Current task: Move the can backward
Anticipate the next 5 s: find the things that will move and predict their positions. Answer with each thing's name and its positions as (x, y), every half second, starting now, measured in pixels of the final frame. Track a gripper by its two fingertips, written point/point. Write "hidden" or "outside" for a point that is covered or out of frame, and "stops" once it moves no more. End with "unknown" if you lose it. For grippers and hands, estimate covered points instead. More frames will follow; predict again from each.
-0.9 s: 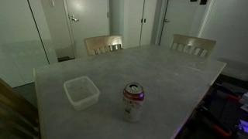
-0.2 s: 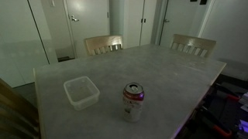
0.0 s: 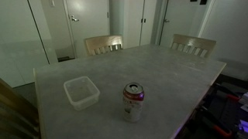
gripper: (202, 4)/(194, 1) (193, 3)/(187, 0) (165, 8)/(161, 7) (141, 17)/(138, 18) (132, 30)/(135, 33) (133, 31)/(135, 34) (138, 49)/(144, 56) (141, 66)/(147, 82) (140, 73)/(145, 94) (136, 80)/(138, 98) (133, 84)/(133, 101)

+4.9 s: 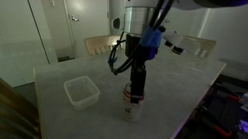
red and white soda can: (133, 102) (133, 101) (132, 99) (141, 83) (143, 74) (142, 69) (138, 63) (131, 58) (127, 57) (125, 56) (122, 55)
gripper: (134, 82)/(135, 100) (130, 87)/(130, 100) (130, 85)/(130, 97) (139, 69)/(140, 77) (143, 58)/(146, 64) (143, 57)/(145, 64) (136, 52)/(137, 57) (130, 49)/(129, 52) (128, 49)/(125, 52) (125, 49)/(119, 50) (125, 48)/(118, 49)

